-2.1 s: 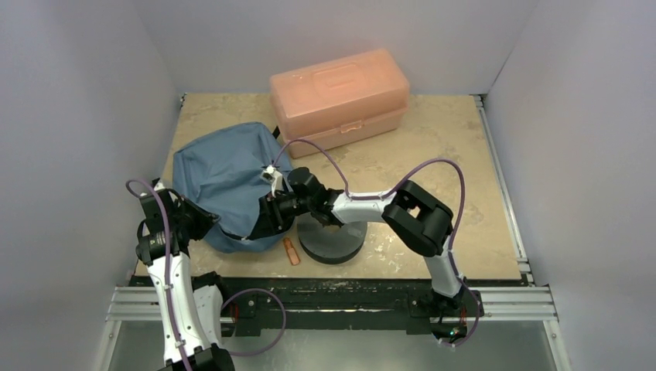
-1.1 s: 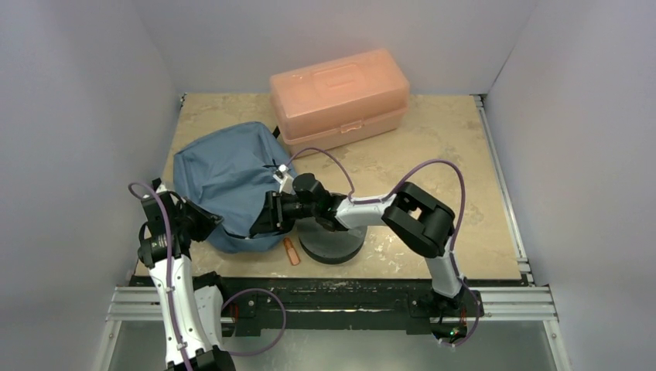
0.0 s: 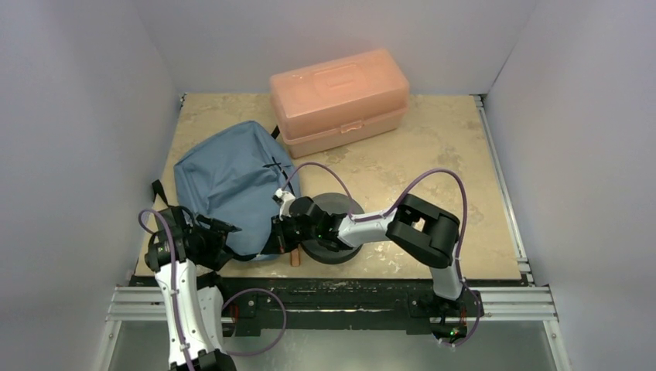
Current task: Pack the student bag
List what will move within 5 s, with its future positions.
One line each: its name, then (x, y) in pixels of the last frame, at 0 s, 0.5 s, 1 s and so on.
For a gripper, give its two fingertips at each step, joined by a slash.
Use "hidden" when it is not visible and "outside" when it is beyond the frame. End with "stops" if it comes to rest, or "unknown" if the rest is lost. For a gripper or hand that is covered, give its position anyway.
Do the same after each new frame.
robot's left gripper: (232, 254)/(239, 230) (241, 263)/(246, 238) (248, 262)/(251, 242) (249, 261)/(252, 242) (248, 262)/(252, 241) (244, 258)/(248, 232) (251, 261)/(253, 240) (249, 240)/(249, 239) (224, 223)/(224, 222) (236, 221)/(236, 220) (237, 226)/(243, 217)
robot's right gripper: (264, 251)/(264, 251) (266, 249)/(266, 248) (264, 245)/(270, 244) (263, 244)/(271, 243) (265, 243)/(265, 243) (261, 229)/(261, 229) (263, 222)/(263, 222) (290, 204)/(290, 204) (319, 167)/(319, 167) (266, 214)/(279, 203) (280, 210)/(292, 208)

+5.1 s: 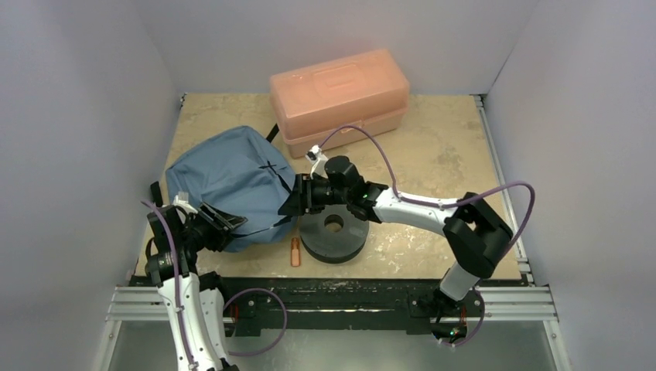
robot's left gripper: (239, 229)/(245, 218) (248, 234)/(251, 225) (249, 232)/(252, 224) (250, 230)/(251, 228) (251, 229)/(251, 228) (251, 229)/(251, 228) (251, 230)/(251, 228) (242, 234)/(243, 233) (237, 236)/(243, 226) (253, 209)/(268, 204) (265, 194)/(278, 192)
robot's right gripper: (279, 212)/(289, 211) (278, 210)/(294, 208) (291, 212)/(302, 212) (287, 211)/(287, 211) (285, 216)/(298, 210) (288, 224)/(293, 221) (291, 222)/(291, 222) (307, 202)/(307, 202) (304, 177)/(304, 177) (296, 177)/(296, 177) (294, 184)/(294, 184)

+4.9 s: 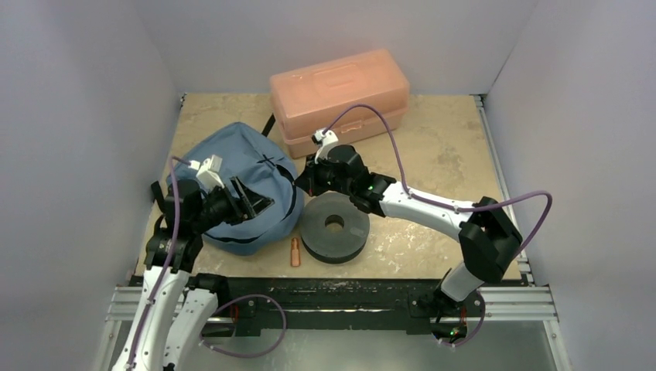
robot's left gripper: (259, 204)/(272, 199) (283, 185)/(291, 192) (285, 188)/(293, 200) (291, 182)/(296, 189) (291, 185)/(291, 185) (292, 184)/(292, 185) (276, 175)/(276, 175) (249, 157)/(262, 156) (208, 178)/(237, 172) (241, 159)/(251, 156) (241, 152)/(251, 150)
robot's right gripper: (295, 182)/(295, 182) (286, 187)/(286, 187) (287, 186)/(287, 186) (288, 183)/(288, 183) (292, 181)/(304, 180) (281, 206)/(291, 205) (287, 209)/(287, 209) (284, 207)/(284, 207) (270, 183)/(270, 183) (290, 197)/(291, 197) (289, 199)/(289, 199)

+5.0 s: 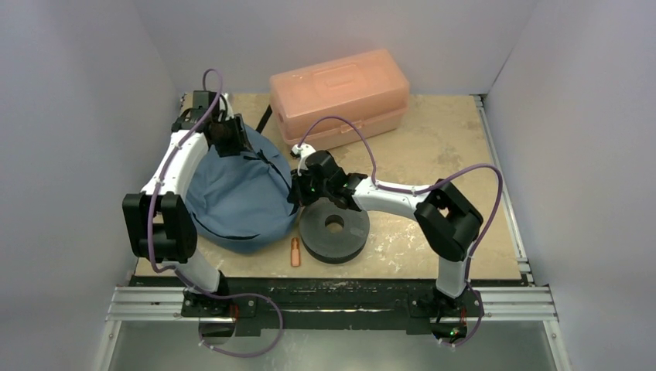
robot's left gripper: (241, 152)/(251, 149) (247, 155)/(249, 155) (231, 173)/(232, 173) (223, 181)/(224, 181) (207, 196)/(208, 196) (204, 192)/(217, 188) (209, 161)/(222, 157) (218, 166)/(230, 164) (233, 175)/(250, 176) (226, 172)/(245, 176) (234, 170)/(236, 171)
robot's right gripper: (289, 199)/(289, 199) (289, 200)/(289, 200) (300, 204)/(301, 204) (301, 202)/(301, 202) (302, 200)/(304, 199) (281, 197)/(296, 190) (240, 180)/(243, 179) (243, 182)/(244, 181) (248, 187)/(249, 187) (255, 190)/(255, 190) (275, 243)/(286, 236)

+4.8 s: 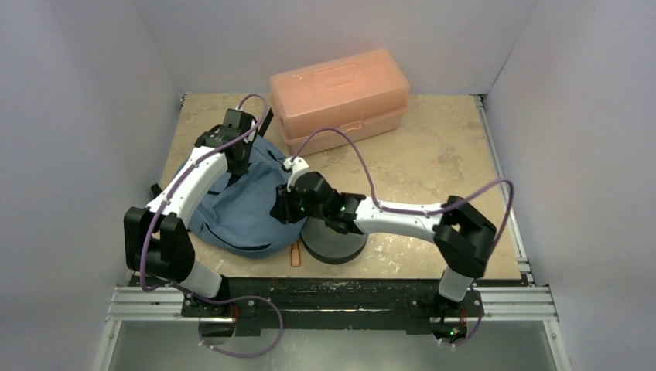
small orange marker: (295, 252) hidden hidden hidden (302, 252) (253, 196) (242, 183) (240, 172) hidden hidden hidden
robot's right gripper: (271, 213)/(277, 210) (289, 271)/(305, 263) (286, 261)/(304, 254) (304, 259)/(305, 258) (313, 255)/(314, 253) (251, 195)/(253, 194) (245, 184)/(248, 184) (238, 166)/(240, 167) (231, 159)/(233, 160) (223, 166)/(227, 167) (235, 176)/(245, 174)

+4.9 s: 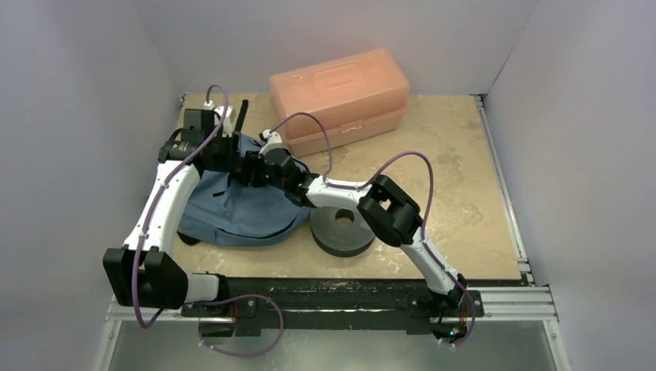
robot's left gripper: (224, 164)/(240, 165) (185, 186)/(218, 173) (169, 208)/(201, 189) (169, 215)/(202, 195) (179, 215)/(209, 195) (209, 212)/(234, 196) (228, 192)/(231, 191) (228, 191)/(229, 191) (219, 195)/(220, 194) (216, 200)/(217, 199) (203, 196)/(222, 190)
robot's right gripper: (233, 175)/(243, 173) (251, 193)/(262, 183) (218, 208)/(217, 184) (214, 198)/(214, 190) (220, 188)/(220, 188) (230, 169)/(230, 169) (227, 169)/(227, 169) (224, 158)/(224, 158) (235, 140)/(235, 140) (242, 133)/(244, 132) (270, 119)/(292, 110)

